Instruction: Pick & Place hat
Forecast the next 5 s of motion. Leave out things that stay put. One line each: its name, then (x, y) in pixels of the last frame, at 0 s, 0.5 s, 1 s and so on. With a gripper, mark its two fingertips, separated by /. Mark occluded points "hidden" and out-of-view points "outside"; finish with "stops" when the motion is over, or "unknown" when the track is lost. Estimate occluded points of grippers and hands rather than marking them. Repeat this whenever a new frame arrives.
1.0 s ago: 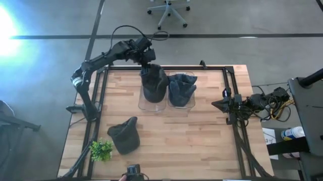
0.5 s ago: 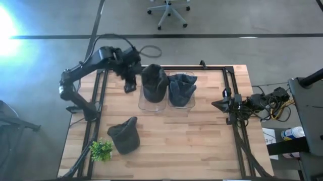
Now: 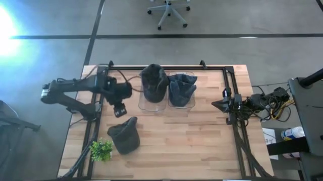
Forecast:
dark gray cap: (125, 136) (125, 136) (125, 136) (127, 135) (130, 133) (133, 132) (141, 112) (149, 92) (151, 92) (152, 93) (154, 94)
robot's left gripper: (124, 103)/(126, 108) (125, 116)/(127, 121) (124, 127)/(125, 131) (127, 130)/(128, 134) (131, 133)/(131, 133) (132, 129)/(132, 129) (139, 102)/(139, 102) (145, 88)/(145, 88) (152, 88)/(152, 88) (157, 93)/(157, 93) (157, 96)/(158, 96)
robot's right gripper: (212, 104)/(212, 103) (212, 104)/(212, 103) (212, 104)/(212, 103) (212, 104)/(212, 103) (212, 104)/(212, 103) (212, 104)/(212, 103) (212, 104)/(212, 104) (209, 110)/(209, 110) (206, 110)/(206, 110) (205, 108)/(205, 108) (205, 108)/(205, 108)

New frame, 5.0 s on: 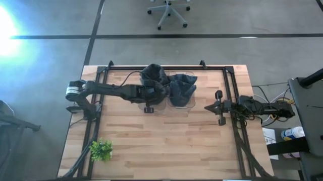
robot's left gripper: (157, 96)/(158, 96) (159, 91)/(160, 95) (161, 84)/(161, 90) (145, 84)/(146, 90) (145, 116)/(145, 116) (144, 113)/(144, 113) (139, 117)/(139, 117) (136, 114)/(136, 114) (131, 108)/(131, 108) (126, 103)/(126, 103) (127, 104)/(127, 104)

